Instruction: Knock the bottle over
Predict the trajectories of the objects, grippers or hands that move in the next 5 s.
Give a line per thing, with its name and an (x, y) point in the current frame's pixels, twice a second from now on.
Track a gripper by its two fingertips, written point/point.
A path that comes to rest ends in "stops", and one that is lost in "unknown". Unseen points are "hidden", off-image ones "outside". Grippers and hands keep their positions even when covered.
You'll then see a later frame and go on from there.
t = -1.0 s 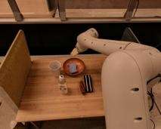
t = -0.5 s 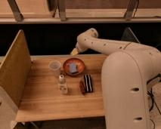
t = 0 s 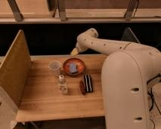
clear plastic bottle: (63, 85) (63, 85) (63, 85) (63, 85) (63, 85) (63, 85) (63, 85) (63, 85) (63, 85) hidden (65, 82)
robot's right gripper: (72, 55)/(84, 48) (72, 55)/(84, 48) (75, 54)/(81, 50) (80, 55)/(80, 55) (77, 63)/(78, 63) (80, 73)/(81, 73) (80, 74)/(81, 73) (79, 85)/(80, 84) (72, 94)/(73, 94) (60, 98)/(61, 97) (61, 83)/(61, 82)

